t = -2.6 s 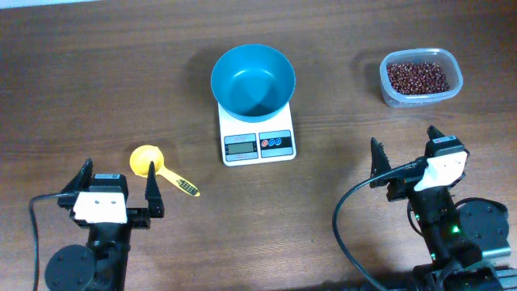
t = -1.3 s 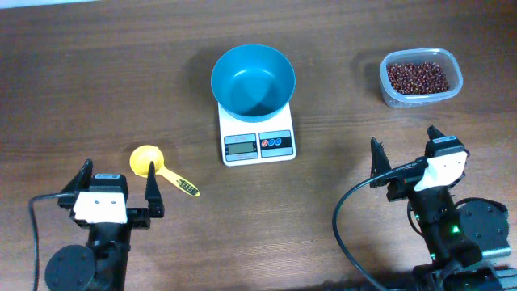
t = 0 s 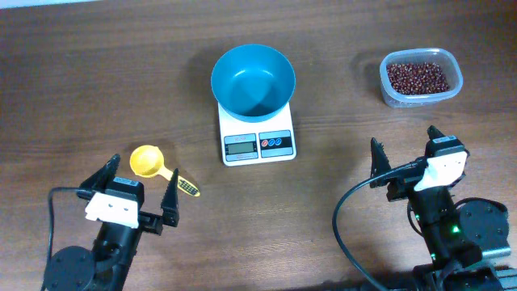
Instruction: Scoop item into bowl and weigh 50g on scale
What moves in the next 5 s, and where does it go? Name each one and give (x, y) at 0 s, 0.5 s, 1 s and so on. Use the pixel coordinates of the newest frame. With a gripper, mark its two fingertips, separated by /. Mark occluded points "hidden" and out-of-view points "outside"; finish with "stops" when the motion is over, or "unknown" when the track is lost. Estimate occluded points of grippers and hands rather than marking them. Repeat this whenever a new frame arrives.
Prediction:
robot's left gripper: (119, 156)/(176, 170) (113, 165)/(173, 181) (99, 175)/(165, 193) (107, 159)/(170, 182) (120, 170)/(179, 193) (89, 155)/(148, 143) (106, 161)/(158, 136) (109, 184)/(147, 141) (93, 176)/(128, 132) (114, 189)/(141, 152) (125, 188)/(143, 161)

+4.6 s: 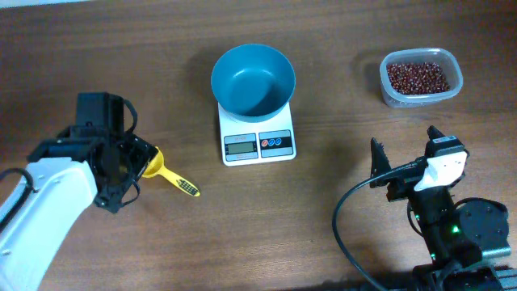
yellow plastic scoop: (159, 168) (159, 168) (158, 171) (158, 176) (154, 179) (146, 178) (162, 212) (171, 210) (173, 210) (173, 210) (183, 201)
robot's left gripper: (117, 193)/(143, 157) (129, 190)/(145, 165) (138, 183)/(144, 175) (141, 180)/(141, 180) (141, 187)/(141, 187) (121, 167)/(121, 167) (158, 225)/(158, 225) (164, 225)/(164, 225) (164, 225)/(164, 225) (164, 225)/(164, 225) (168, 223)/(168, 223)
robot's right gripper: (375, 139)/(428, 129) (375, 139)/(428, 129) (375, 139)/(428, 129) (375, 139)/(428, 129) (375, 139)/(428, 129) (375, 139)/(428, 129) (375, 139)/(428, 129) (375, 139)/(428, 129) (361, 142)/(399, 135) (326, 208)/(320, 214) (324, 195)/(323, 204)

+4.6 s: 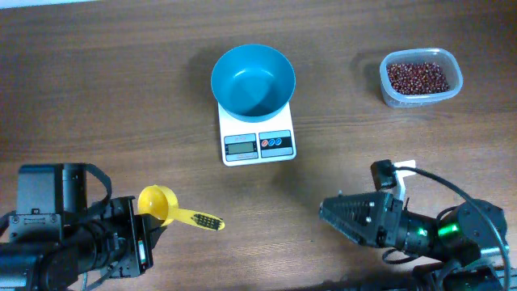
yellow plastic scoop: (173, 210) (186, 199) (199, 191) (203, 196) (212, 203) (216, 203) (219, 203) (221, 203) (222, 204) (224, 205) (243, 209)
robot's left gripper: (164, 225)/(164, 225) (171, 222)/(171, 222) (188, 207)/(188, 207) (192, 210)/(192, 210) (199, 217)/(199, 217) (201, 217)/(201, 217) (206, 217)/(206, 217) (206, 217)/(206, 217) (208, 218)/(208, 218) (211, 220)/(211, 220) (209, 249)/(215, 193)
robot's right gripper: (327, 201)/(321, 209) (321, 193)/(321, 209) (274, 198)/(291, 203) (230, 205)/(252, 201) (226, 213)/(242, 211) (222, 211)/(235, 211) (225, 206)/(234, 207) (226, 207)/(232, 208) (226, 207)/(231, 208) (227, 208)/(230, 208) (240, 216)/(240, 216)

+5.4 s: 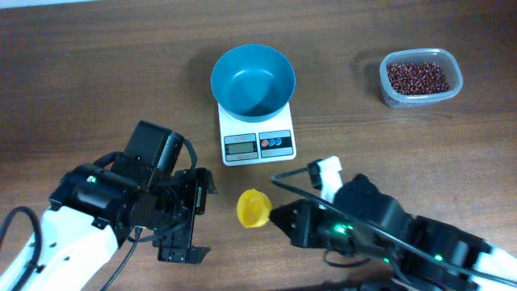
yellow plastic scoop: (268, 213) (303, 209) (334, 198) (340, 152) (329, 163) (330, 168) (340, 167) (353, 158) stops
robot's left gripper: (209, 249)/(215, 193) (209, 249)/(215, 193) (209, 249)/(215, 193) (209, 249)/(215, 193) (182, 286)/(192, 229) (193, 228)/(193, 228) (251, 165)/(251, 165) (267, 149)/(267, 149) (268, 140)/(268, 140) stops
robot's right gripper: (275, 215)/(275, 215) (315, 205)/(316, 205) (338, 199)/(338, 199) (347, 158)/(347, 158) (330, 173)/(330, 173) (332, 180)/(332, 180) (346, 173)/(347, 173) (358, 164)/(358, 164) stops

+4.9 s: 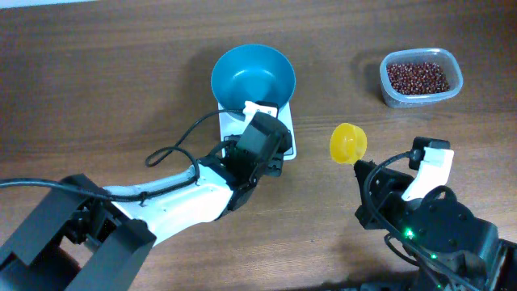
yellow plastic scoop: (355, 157) (355, 157) (369, 136) (388, 111) (406, 86) (381, 85) (368, 100) (363, 101) (406, 82) (430, 50) (448, 25)
robot's left gripper: (268, 138)/(268, 138) (268, 137)/(268, 137) (257, 147)/(257, 147) (164, 136)/(164, 136) (161, 129)/(161, 129) (94, 127)/(139, 129) (93, 143)/(157, 147) (94, 143)/(157, 147) (94, 143)/(157, 147) (94, 144)/(157, 147) (137, 125)/(189, 158)
robot's right gripper: (358, 164)/(358, 164) (358, 164)/(358, 164) (358, 164)/(358, 164) (367, 163)/(367, 163) (399, 95)/(399, 95) (382, 90)/(382, 90) (361, 117)/(361, 117) (352, 107)/(352, 107) (419, 91)/(419, 91) (447, 26)/(448, 26) (446, 29)/(446, 29)

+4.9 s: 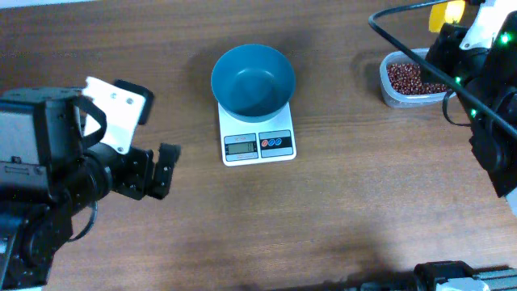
yellow plastic scoop: (448, 24) (445, 27) (435, 40) (427, 51) (441, 60) (440, 66) (439, 67) (437, 67) (436, 69) (430, 73) (424, 78)
robot's left gripper: (122, 129)/(180, 150) (153, 130)/(194, 173) (151, 126)/(192, 170) stops
robot's right gripper: (446, 29)/(446, 29) (443, 30)/(444, 30) (440, 33)/(440, 33) (430, 61)/(430, 61) (443, 62)/(443, 62) (439, 69)/(439, 69) (440, 70)/(440, 70) (444, 64)/(444, 64) (436, 69)/(436, 69) (417, 78)/(417, 77) (421, 81)/(421, 81)

